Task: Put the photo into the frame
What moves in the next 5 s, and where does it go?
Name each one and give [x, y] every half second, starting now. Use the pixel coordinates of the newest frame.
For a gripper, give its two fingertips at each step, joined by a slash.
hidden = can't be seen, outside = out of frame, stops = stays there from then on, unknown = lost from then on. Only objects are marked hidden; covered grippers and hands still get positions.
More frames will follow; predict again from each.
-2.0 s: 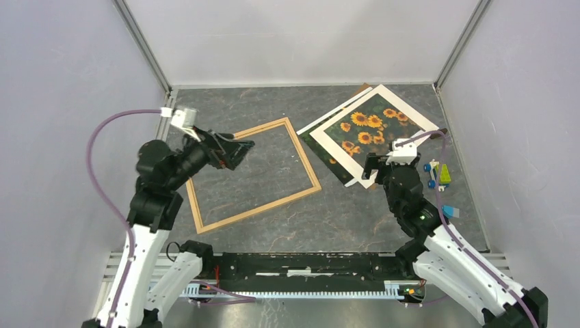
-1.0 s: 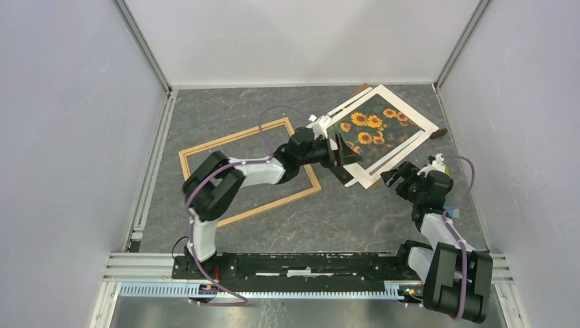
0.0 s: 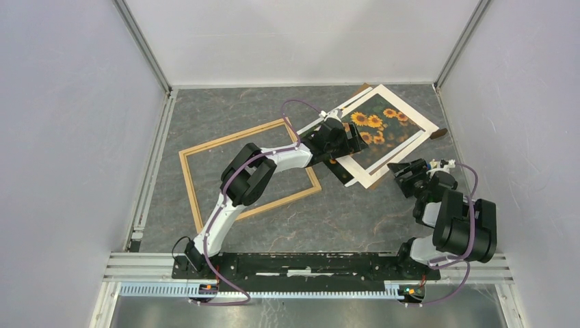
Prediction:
clear glass pane: [375, 135] [376, 134] [377, 133] [379, 132] [381, 130] [383, 128] [388, 124] [371, 141] [374, 140] [375, 140] [380, 140]
robot's left gripper: [349, 152]/[367, 147] [348, 152]/[367, 146] [348, 151]/[366, 146] [348, 151]/[366, 146] [345, 155]/[364, 153] [293, 153]/[314, 158] [261, 193]/[280, 199] [316, 191]/[330, 180] [358, 178]/[361, 161] [361, 171]/[362, 161] [357, 164]/[358, 161]
robot's right gripper: [389, 164]/[395, 177] [387, 156]/[393, 168] [383, 155]/[387, 168] [378, 155]/[379, 166] [380, 162]/[380, 164] [382, 162]/[382, 162] [388, 151]/[388, 151] [380, 168]/[380, 168] [381, 165]/[381, 165] [381, 165]/[381, 165] [386, 168]/[386, 168]

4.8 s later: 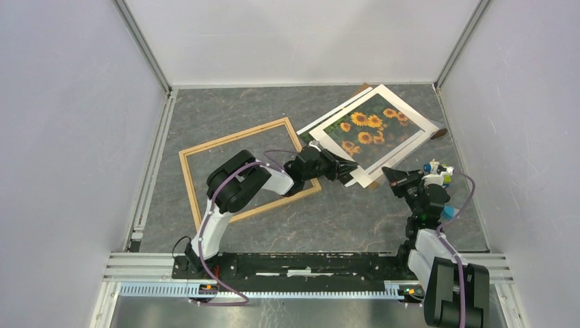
clear glass pane: [379, 140] [382, 140] [382, 140] [382, 140] [332, 142] [288, 156] [264, 164] [256, 167] stops
robot's left gripper: [357, 165]/[357, 163] [358, 162]/[358, 159] [358, 160]/[359, 155] [357, 156]/[357, 156] [307, 150]/[307, 150] [248, 179]/[248, 179] [224, 181]/[224, 181] [218, 184]/[218, 184] stops
robot's right gripper: [383, 167]/[383, 167] [386, 168]/[386, 168] [385, 169]/[385, 169] [383, 169]/[385, 172] [388, 161]/[404, 165] [368, 169]/[383, 168] [356, 175]/[371, 172] [336, 165]/[348, 164] [313, 146]/[322, 146] [309, 155]/[315, 157] [307, 155]/[307, 155]

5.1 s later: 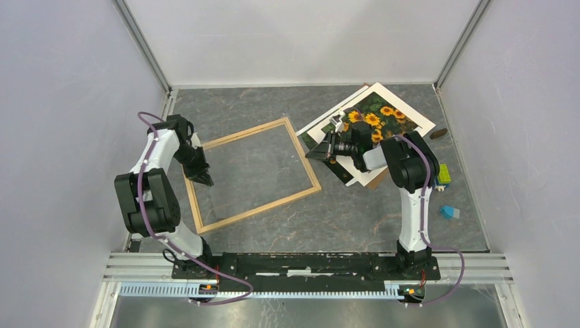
clear glass pane: [251, 169] [251, 171] [250, 170] [249, 162] [247, 154] [232, 136] [214, 114] [216, 148] [235, 157] [243, 173] [245, 174]
robot's left gripper: [211, 184]/[212, 184] [186, 182]/[204, 174] [191, 170]/[210, 161] [207, 158]/[227, 152] [211, 144]/[232, 140] [169, 113]/[196, 112] [168, 105]/[200, 103] [176, 107]/[207, 104] [215, 108]/[242, 105] [211, 109]/[239, 108] [203, 113]/[231, 111]
robot's right gripper: [306, 156]/[306, 156] [307, 165]/[307, 165] [303, 165]/[305, 166] [289, 161]/[294, 162] [287, 157]/[287, 157] [248, 128]/[248, 128] [212, 107]/[212, 107] [233, 134]/[233, 134] [263, 152]/[263, 152] [270, 161]/[270, 161] [275, 166]/[275, 166]

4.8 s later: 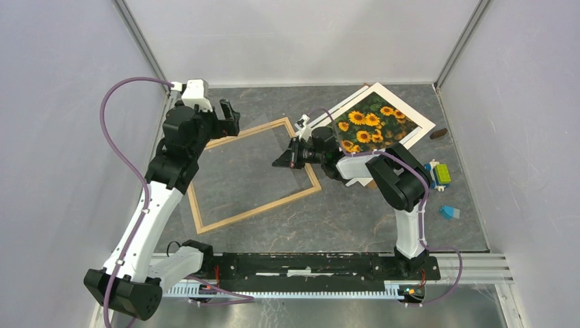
robot's right gripper: [273, 164]/[273, 164] [277, 164]/[277, 164] [279, 164]/[279, 164] [283, 166]/[283, 166] [283, 162]/[283, 162] [283, 160]/[283, 160] stops

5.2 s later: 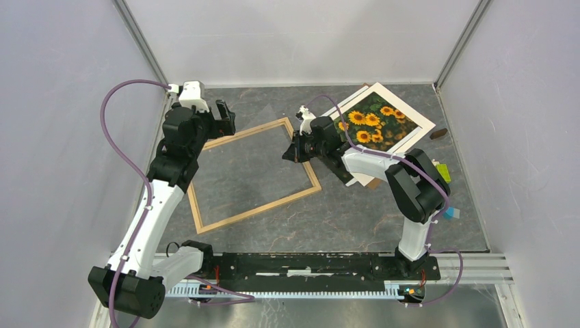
robot's left gripper: [205, 115]/[233, 113] [205, 115]/[233, 113] [205, 115]/[233, 113] [205, 115]/[232, 113] [205, 115]/[232, 113] [204, 114]/[232, 113] [204, 115]/[232, 113] [205, 114]/[233, 113] [223, 128]/[248, 125] [278, 157]/[297, 152] [326, 129]/[345, 125]
robot's right gripper: [283, 157]/[283, 157] [282, 157]/[282, 157] [282, 158]/[283, 157] [281, 157]/[285, 156] [281, 159]/[292, 155] [281, 155]/[292, 150] [283, 153]/[295, 147] [300, 146]/[314, 140] [297, 151]/[311, 145] [351, 152]/[369, 151] [381, 164]/[395, 170]

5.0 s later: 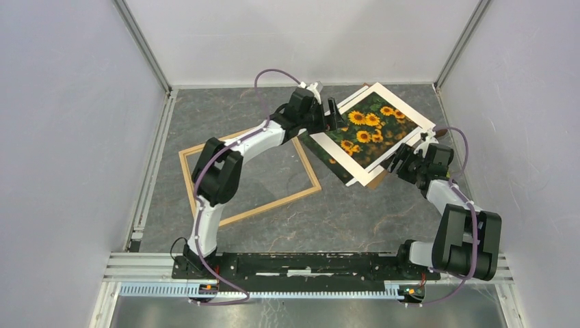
white mat border: [372, 132] [372, 132] [372, 132] [372, 132] [374, 133] [380, 137] [383, 139] [382, 138] [383, 135] [392, 112] [401, 90]
brown-handled tool: [438, 133] [438, 133] [438, 133] [438, 133] [438, 134] [442, 137] [446, 141] stops
robot's left gripper: [327, 129]/[346, 125] [319, 135]/[339, 132] [308, 138]/[327, 132] [305, 131]/[325, 125] [311, 131]/[329, 124] [318, 133]/[330, 123] [326, 138]/[332, 130] [329, 140]/[330, 140] [329, 136]/[329, 136] [329, 138]/[329, 138] [315, 128]/[327, 116]
robot's right gripper: [382, 163]/[395, 170] [366, 162]/[379, 166] [354, 159]/[365, 159] [355, 164]/[363, 165] [354, 164]/[362, 164] [353, 162]/[361, 162] [352, 162]/[360, 162] [350, 165]/[368, 162] [347, 171]/[364, 159] [361, 166]/[366, 161] [398, 135]/[398, 135]

